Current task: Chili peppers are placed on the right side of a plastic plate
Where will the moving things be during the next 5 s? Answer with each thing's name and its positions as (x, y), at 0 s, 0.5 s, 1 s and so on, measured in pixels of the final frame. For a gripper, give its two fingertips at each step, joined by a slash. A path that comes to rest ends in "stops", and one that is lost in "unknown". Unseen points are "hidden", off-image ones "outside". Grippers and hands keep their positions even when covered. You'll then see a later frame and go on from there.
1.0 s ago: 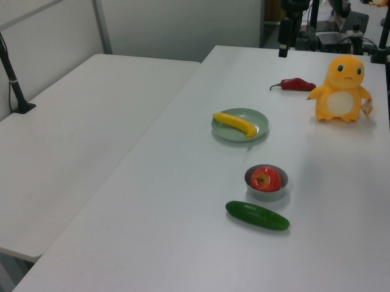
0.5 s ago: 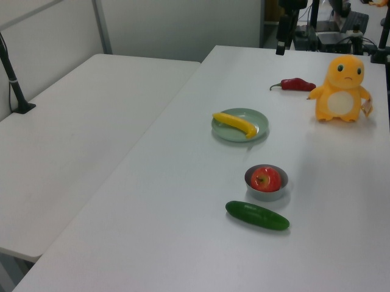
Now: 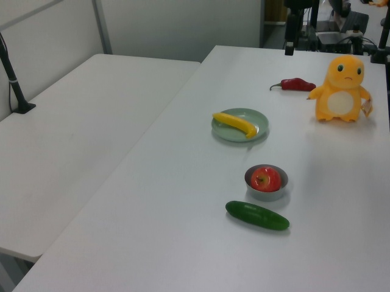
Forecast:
gripper: (293, 47)/(288, 55) (295, 47)/(290, 55) (296, 47)/(290, 54) (305, 28)/(298, 36) (318, 12)/(310, 21) (313, 24)/(305, 36) (319, 41)/(315, 53) (314, 53)/(311, 67) (304, 64)/(301, 78) (302, 70)/(298, 83) (299, 84)/(297, 93)

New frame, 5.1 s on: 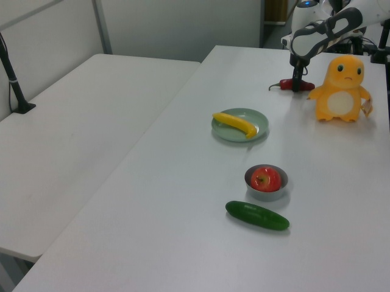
red chili pepper: (295, 85) (294, 80) (293, 80) (289, 76) (278, 71) (262, 74) (246, 86) (245, 92) (244, 103) stops
gripper: (298, 85)/(296, 92) (297, 88)/(297, 90) (297, 88)/(296, 91) (291, 83)/(291, 85) (277, 81)/(276, 83) (261, 83)/(260, 85) (246, 96)/(245, 98) (248, 97)/(245, 102) (249, 97)/(245, 104) (253, 83)/(247, 93) (271, 62)/(266, 69)

